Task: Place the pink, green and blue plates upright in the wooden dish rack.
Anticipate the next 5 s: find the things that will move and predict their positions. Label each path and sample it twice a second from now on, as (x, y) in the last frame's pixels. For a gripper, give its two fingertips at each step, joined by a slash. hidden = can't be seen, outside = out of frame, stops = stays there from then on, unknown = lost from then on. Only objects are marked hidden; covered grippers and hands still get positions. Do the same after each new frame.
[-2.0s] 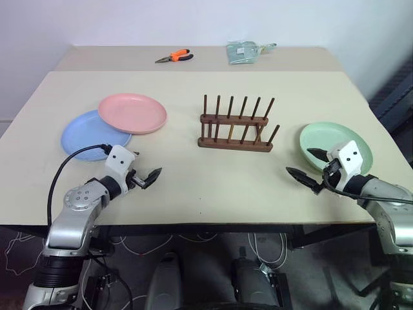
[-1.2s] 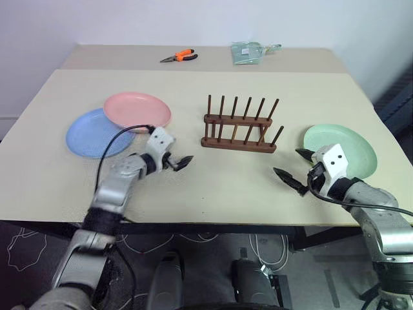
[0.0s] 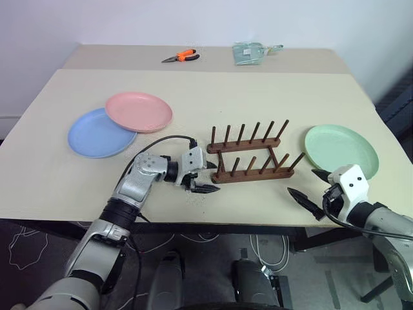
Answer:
wooden dish rack: (251, 155) (247, 155) (247, 147) (244, 135) (244, 132) stops
pink plate: (134, 114) (134, 114) (134, 114) (134, 114) (135, 113) (137, 112) (139, 110) (177, 91) (225, 73) (275, 63) (281, 86)
left gripper: (217, 167)/(221, 189) (189, 179)/(192, 189) (223, 169)/(227, 174) (208, 155)/(215, 163) (166, 137)/(178, 148) (139, 129)/(147, 136) (112, 121)/(116, 125) (136, 92)/(141, 98) (169, 63)/(175, 70) (142, 62)/(163, 58) (166, 99)/(184, 104)
right gripper: (287, 187)/(311, 169) (293, 188)/(299, 183) (275, 170)/(279, 167) (267, 168)/(277, 159) (259, 172)/(278, 156) (256, 173)/(277, 157) (254, 174)/(276, 157) (255, 152)/(268, 136) (245, 122)/(249, 111) (256, 92)/(260, 88) (273, 90)/(278, 89)

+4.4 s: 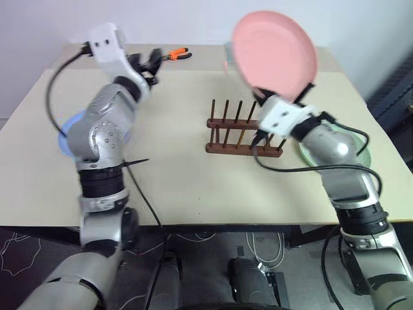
pink plate: (274, 59) (280, 81) (286, 104) (288, 113) stops
green plate: (336, 150) (336, 150) (336, 150) (336, 150) (337, 150) (366, 125) (376, 34) (257, 66) (256, 97) (256, 110) (256, 110)
left gripper: (137, 54)/(159, 49) (161, 92)/(180, 95) (186, 130)/(200, 141) (197, 147)/(210, 161) (200, 150)/(212, 166) (201, 151)/(213, 168) (194, 148)/(206, 162) (188, 143)/(200, 157) (188, 143)/(200, 157) (178, 135)/(196, 150) (112, 125)/(118, 142)
right gripper: (253, 92)/(257, 88) (270, 91)/(275, 89) (287, 89)/(293, 89) (330, 68)/(337, 71) (316, 142)/(324, 139) (336, 141)/(344, 136) (359, 12)/(379, 14) (255, 52)/(268, 55) (251, 72)/(266, 75) (244, 72)/(271, 59) (218, 102)/(245, 71)

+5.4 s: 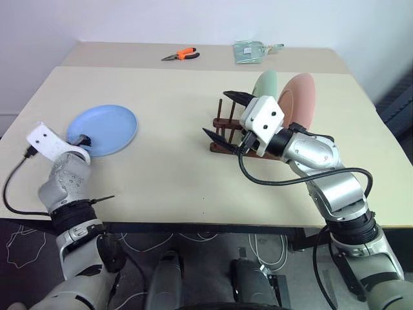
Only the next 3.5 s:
blue plate: (102, 130) (130, 101) (181, 84) (210, 64) (220, 61) (226, 83) (225, 96) (224, 106)
left gripper: (83, 136)/(81, 142) (96, 104)/(97, 110) (145, 75)/(145, 81) (130, 77)/(143, 81) (116, 105)/(139, 109) (148, 126)/(169, 137) (158, 131)/(177, 143) (167, 135)/(185, 148)
right gripper: (202, 128)/(223, 92) (205, 134)/(223, 98) (198, 128)/(203, 112) (198, 104)/(206, 99) (207, 79)/(223, 78) (218, 73)/(237, 74) (217, 67)/(242, 61) (221, 53)/(255, 34)

